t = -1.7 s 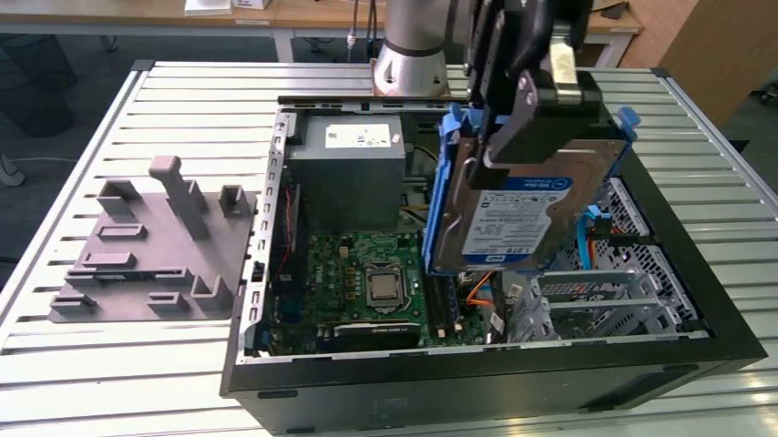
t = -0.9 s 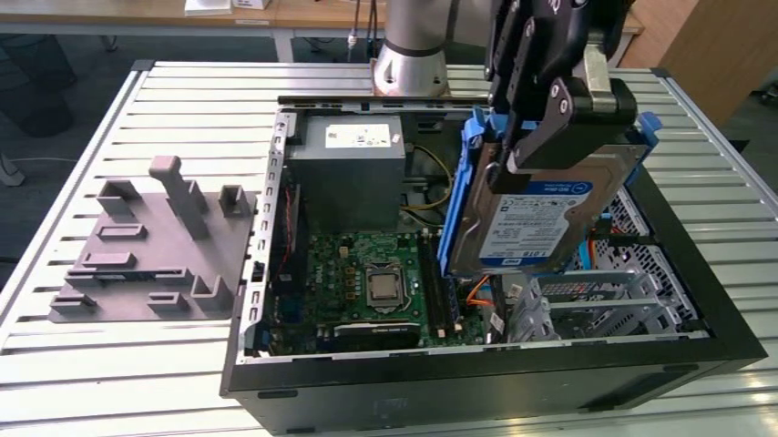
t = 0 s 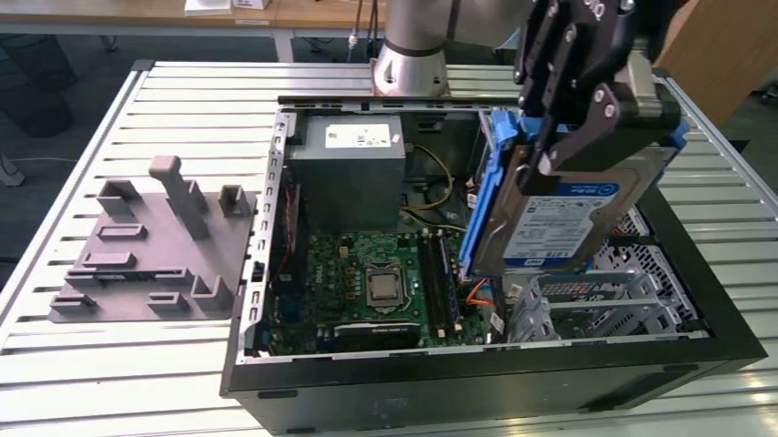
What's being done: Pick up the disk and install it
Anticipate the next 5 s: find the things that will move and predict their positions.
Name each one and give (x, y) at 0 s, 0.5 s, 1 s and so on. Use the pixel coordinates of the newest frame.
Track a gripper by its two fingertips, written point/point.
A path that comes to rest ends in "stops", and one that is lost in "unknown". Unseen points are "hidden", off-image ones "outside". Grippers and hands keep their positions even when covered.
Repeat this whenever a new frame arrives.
hard drive in blue caddy: (566, 200) (587, 202) (602, 207) (611, 214) (617, 216) (623, 218) (630, 220) (638, 221) (643, 223) (646, 223) (651, 226)
black robot gripper: (536, 193)/(530, 174) (562, 195)/(555, 175) (578, 201)/(571, 182) (587, 209)/(580, 190) (594, 212)/(587, 192) (603, 213)/(595, 194) (612, 215)/(604, 195) (622, 216)/(613, 197) (629, 218)/(620, 198) (631, 218)/(622, 199) (637, 222)/(628, 202)

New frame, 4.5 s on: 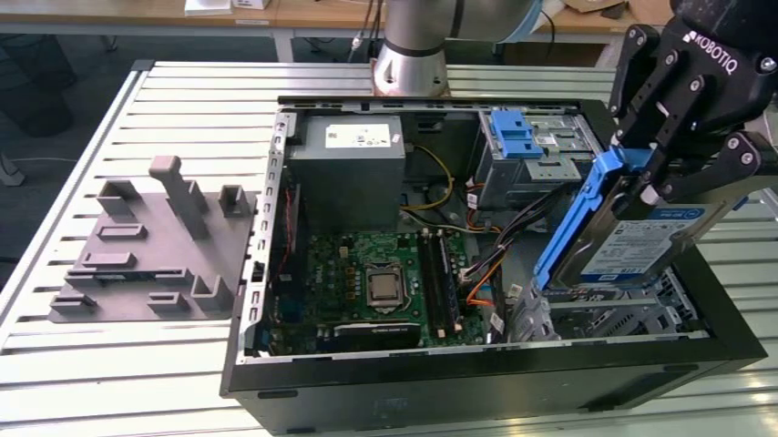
hard drive in blue caddy: (646, 223) (651, 226) (654, 228) (653, 231) (651, 232) (650, 234) (649, 234) (648, 236) (646, 238) stops
black robot gripper: (631, 218)/(622, 199) (637, 222)/(628, 202) (640, 224)/(632, 205) (639, 227)/(631, 208) (638, 230)/(629, 210) (636, 232)/(628, 212) (635, 233)/(626, 214) (633, 235)/(624, 216) (631, 237)/(622, 217) stops

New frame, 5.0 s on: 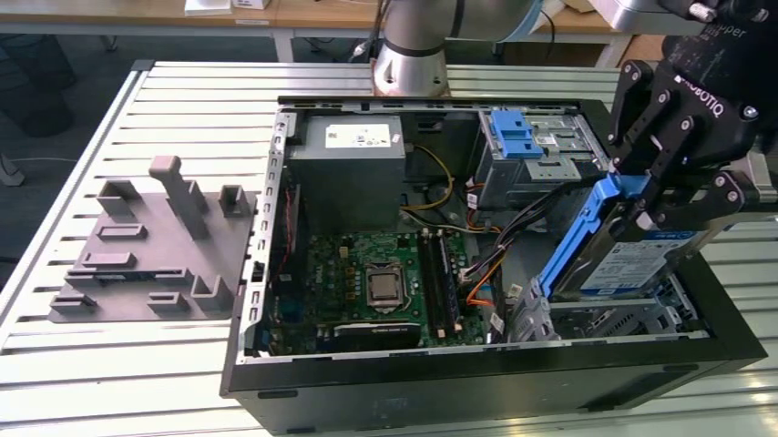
hard drive in blue caddy: (643, 242) (642, 245) (598, 290) (576, 312) stops
black robot gripper: (627, 240)/(619, 221) (628, 242)/(616, 219) (624, 247)/(606, 213) (615, 247)/(600, 220) (603, 247)/(596, 236) (597, 253)/(592, 244) (593, 258)/(589, 250) (590, 262)/(586, 254) (587, 266)/(583, 258) stops

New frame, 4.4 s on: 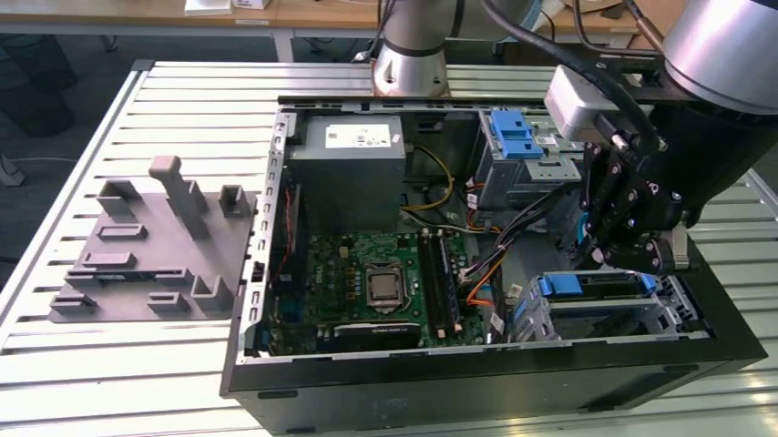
black robot gripper: (585, 269)/(581, 261) (585, 269)/(581, 261) (585, 269)/(581, 261) (585, 269)/(581, 261) (601, 269)/(598, 260) (618, 268)/(614, 260) (626, 264)/(623, 255) (627, 254)/(623, 246) (624, 250)/(621, 242) stops

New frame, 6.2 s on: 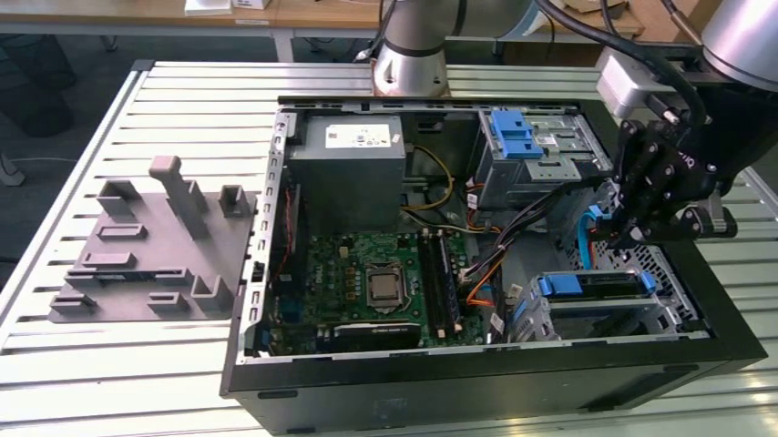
black robot gripper: (621, 249)/(617, 240) (621, 248)/(617, 239) (620, 247)/(617, 239) (621, 248)/(617, 239) (624, 255)/(620, 246) (626, 262)/(622, 253) (625, 267)/(621, 259) (621, 269)/(617, 261) (622, 274)/(619, 265) stops

